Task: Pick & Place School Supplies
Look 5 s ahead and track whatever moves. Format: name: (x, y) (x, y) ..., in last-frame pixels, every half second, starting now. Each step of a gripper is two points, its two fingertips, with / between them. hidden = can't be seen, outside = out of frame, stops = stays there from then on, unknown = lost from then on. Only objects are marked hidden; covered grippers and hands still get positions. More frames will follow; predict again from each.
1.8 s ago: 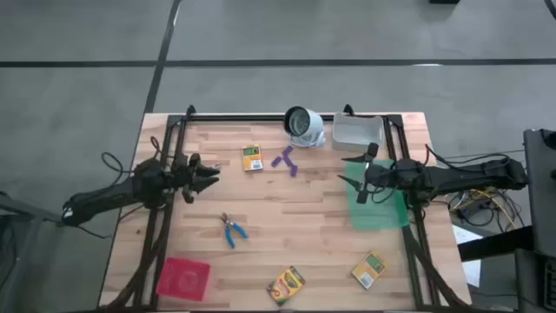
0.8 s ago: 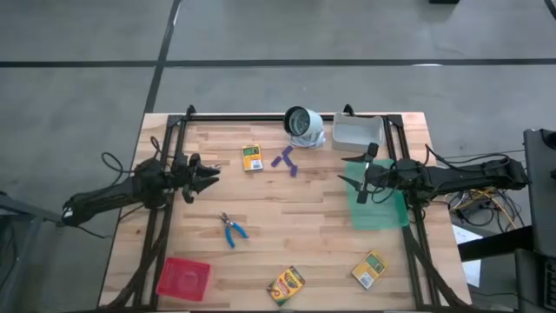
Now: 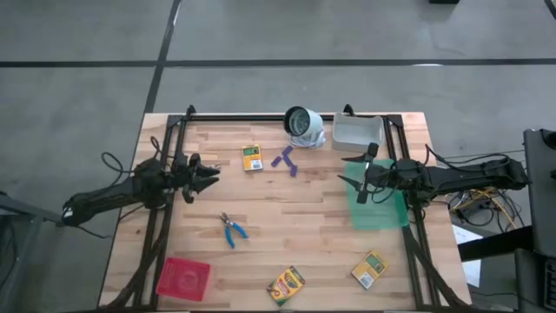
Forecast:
robot's right gripper: (337, 175)/(341, 160) (337, 175)/(341, 160) (337, 175)/(341, 160) (337, 175)/(341, 160) (337, 175)/(340, 161) (337, 175)/(340, 161) (326, 171)/(331, 158) (296, 169)/(304, 158) (282, 169)/(290, 159) (285, 154)/(295, 149) (290, 160)/(300, 157)

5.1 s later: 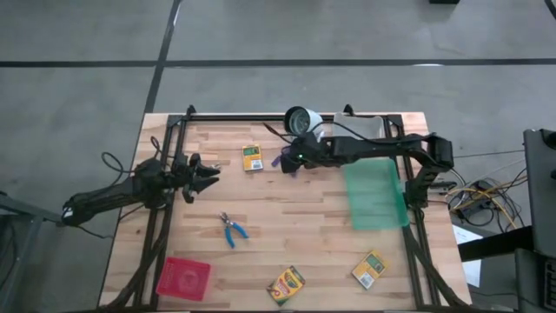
robot's right gripper: (289, 161)/(299, 159) (288, 166)/(298, 164) (290, 172)/(300, 170) stops

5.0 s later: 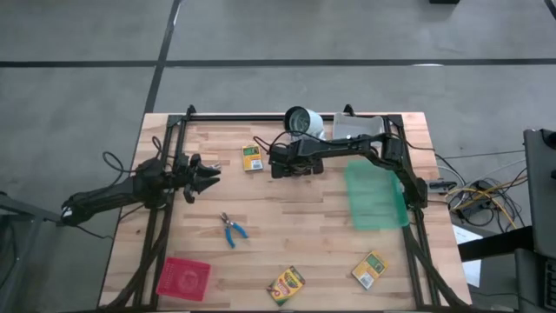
robot's right gripper: (291, 171)/(298, 171) (292, 170)/(296, 170) (292, 170)/(296, 170) (292, 170)/(296, 170) (290, 168)/(294, 167) (297, 171)/(300, 171) (313, 177)/(317, 176) (339, 179)/(342, 178) (351, 170)/(354, 170) (354, 145)/(357, 145) (352, 131)/(356, 132)

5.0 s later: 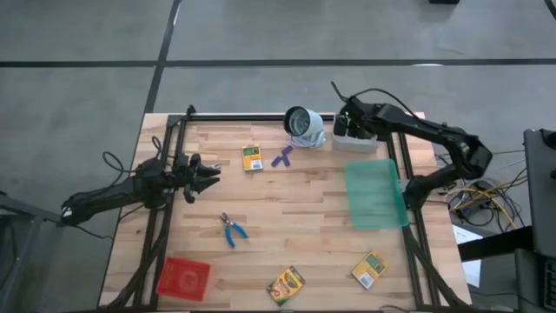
robot's right gripper: (352, 131)/(356, 132) (346, 129)/(349, 129) (347, 133)/(350, 134) (347, 137)/(350, 137) (346, 137)/(351, 137) (344, 135)/(351, 136) (341, 124)/(347, 125) (319, 142)/(324, 140) (296, 155)/(301, 153) (286, 158)/(291, 154) (283, 158)/(289, 154)

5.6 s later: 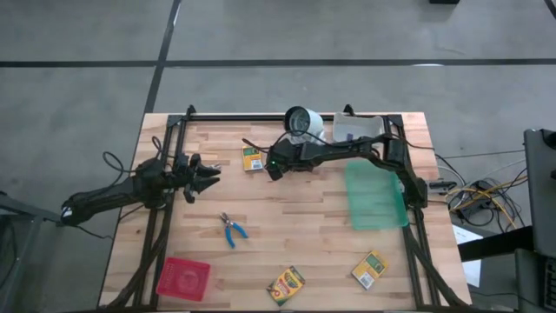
robot's right gripper: (283, 161)/(289, 158) (283, 162)/(289, 158) (284, 163)/(289, 160) (285, 163)/(288, 162) (285, 163)/(287, 161) (284, 162)/(286, 161) (282, 160)/(285, 159) (293, 156)/(295, 154) (319, 147)/(322, 146) (343, 133)/(346, 132) (347, 122)/(349, 122)

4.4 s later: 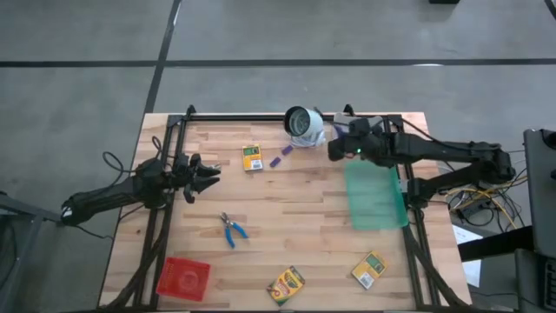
robot's right gripper: (340, 135)/(343, 134) (347, 124)/(350, 124) (344, 119)/(346, 119) (340, 127)/(343, 127) (344, 133)/(347, 134) (344, 135)/(349, 135) (338, 133)/(345, 133) (333, 124)/(340, 124) (330, 121)/(337, 118) (295, 155)/(301, 147) (284, 171)/(285, 161)

